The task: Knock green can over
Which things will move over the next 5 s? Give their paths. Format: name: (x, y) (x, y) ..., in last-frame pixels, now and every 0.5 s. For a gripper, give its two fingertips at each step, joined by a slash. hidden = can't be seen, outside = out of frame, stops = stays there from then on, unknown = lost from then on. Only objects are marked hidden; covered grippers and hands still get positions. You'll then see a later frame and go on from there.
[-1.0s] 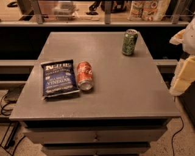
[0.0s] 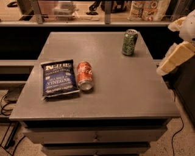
robot gripper: (159, 73)/(169, 27) (156, 70)/(167, 27) (148, 63)/(161, 26) (145, 58)/(160, 26) (145, 55)/(162, 27) (144, 56)/(161, 32) (140, 54)/(156, 34) (137, 55)/(152, 35) (126, 56)/(139, 37) (120, 54)/(132, 36) (116, 47)/(126, 34)

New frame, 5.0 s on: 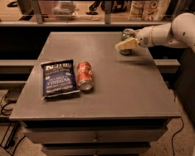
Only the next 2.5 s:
green soda can: (127, 42) (123, 42) (117, 41) (111, 44) (107, 49) (106, 53)
robot gripper: (116, 47)/(126, 34) (115, 42)/(119, 34) (109, 42)/(114, 33) (103, 48)/(106, 37) (101, 55)/(100, 41) (98, 61)/(98, 47)

